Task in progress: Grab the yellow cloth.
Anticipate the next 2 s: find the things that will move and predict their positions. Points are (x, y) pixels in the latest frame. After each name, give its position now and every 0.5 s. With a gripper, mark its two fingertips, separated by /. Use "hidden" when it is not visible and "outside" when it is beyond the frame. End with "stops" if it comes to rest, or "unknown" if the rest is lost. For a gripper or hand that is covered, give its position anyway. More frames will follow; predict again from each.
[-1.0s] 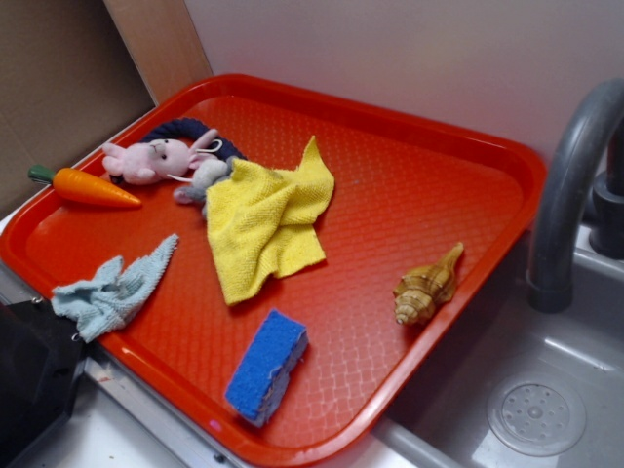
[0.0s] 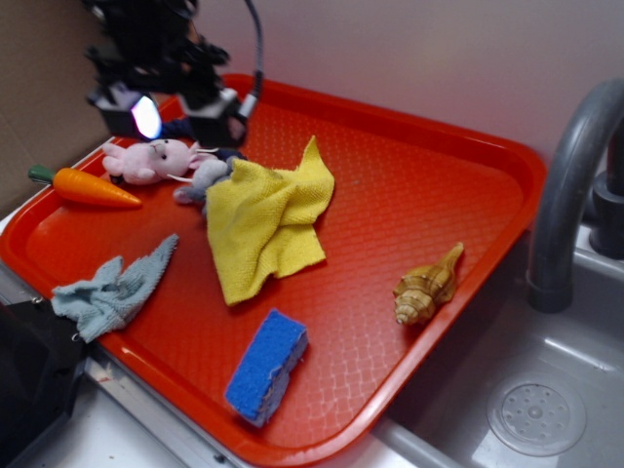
yellow cloth: (266, 220) (266, 220) (266, 220) (266, 218) (251, 222)
robot's right gripper: (151, 127)/(218, 131) (188, 192)/(254, 189) (210, 234)/(273, 233) (235, 234)/(277, 237) (217, 222)/(234, 227)

